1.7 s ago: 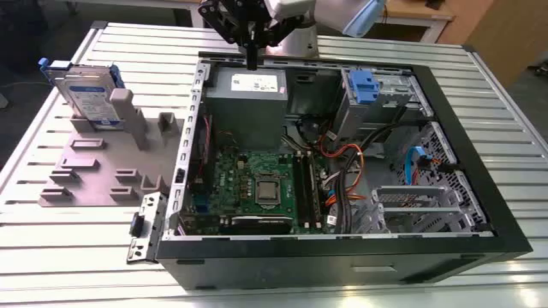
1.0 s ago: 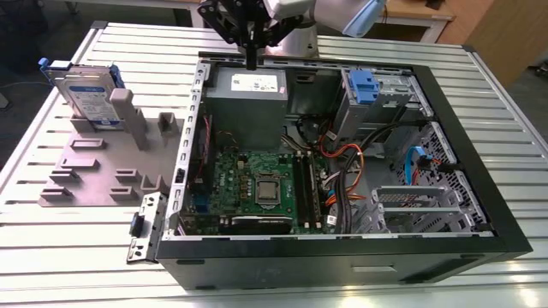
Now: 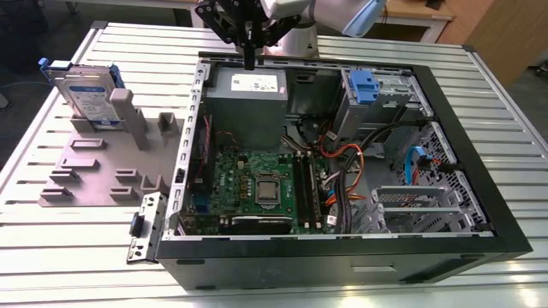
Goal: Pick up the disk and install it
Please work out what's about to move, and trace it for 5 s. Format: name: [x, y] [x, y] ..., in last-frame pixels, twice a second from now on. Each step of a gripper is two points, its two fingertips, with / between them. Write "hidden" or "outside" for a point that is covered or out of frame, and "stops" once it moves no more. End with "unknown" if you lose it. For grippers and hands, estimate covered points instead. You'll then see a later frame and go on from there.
black robot gripper: [247, 69]/[252, 69] [245, 69]/[250, 69] [243, 69]/[248, 69] [241, 69]/[246, 69] [240, 69]/[245, 69] [238, 69]/[243, 69] [237, 69]/[242, 69] stops

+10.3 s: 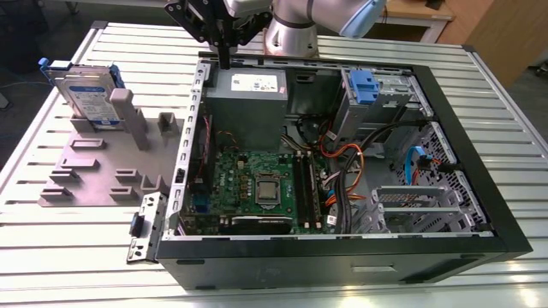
black robot gripper: [222, 68]/[227, 68] [221, 68]/[226, 68] [220, 68]/[226, 68] [220, 68]/[225, 68] [217, 68]/[222, 68] [216, 68]/[221, 68] [215, 68]/[220, 68] [215, 68]/[220, 68] [212, 68]/[217, 68] [208, 67]/[213, 67] [204, 67]/[209, 67]

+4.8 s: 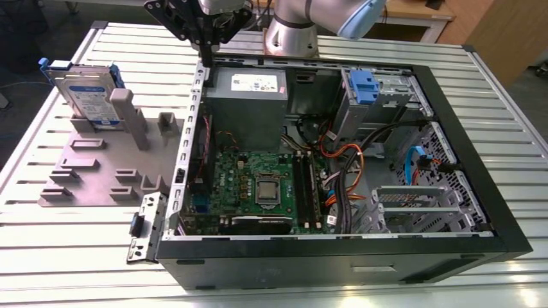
black robot gripper: [206, 67]/[211, 67] [203, 67]/[208, 67] [201, 67]/[206, 67] [199, 67]/[204, 67] [198, 68]/[203, 68] [197, 68]/[202, 68] [196, 68]/[201, 68] [195, 68]/[200, 68] [195, 68]/[200, 68] [192, 67]/[197, 67] [188, 67]/[193, 67]

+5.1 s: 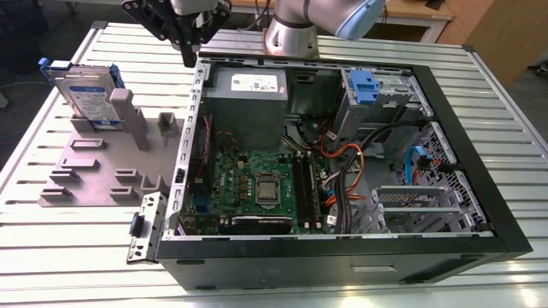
black robot gripper: [188, 67]/[193, 67] [184, 66]/[189, 66] [181, 65]/[186, 65] [181, 64]/[186, 64] [179, 64]/[185, 64] [178, 64]/[183, 64] [177, 64]/[182, 64] [175, 64]/[180, 64] [173, 64]/[178, 64] [170, 64]/[175, 64] [168, 64]/[173, 64]

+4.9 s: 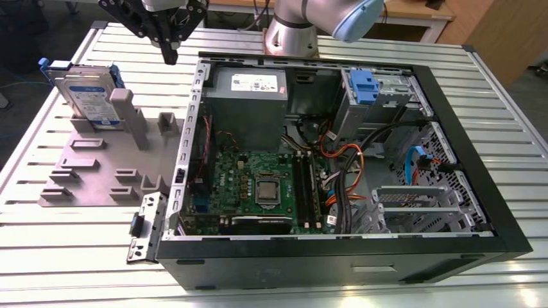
black robot gripper: [168, 64]/[173, 64] [168, 64]/[173, 64] [165, 64]/[170, 64] [161, 63]/[166, 63] [150, 62]/[155, 62] [142, 61]/[147, 61] [133, 61]/[138, 61] [124, 60]/[129, 60] [115, 60]/[120, 60] [105, 59]/[110, 59] [97, 59]/[102, 59]

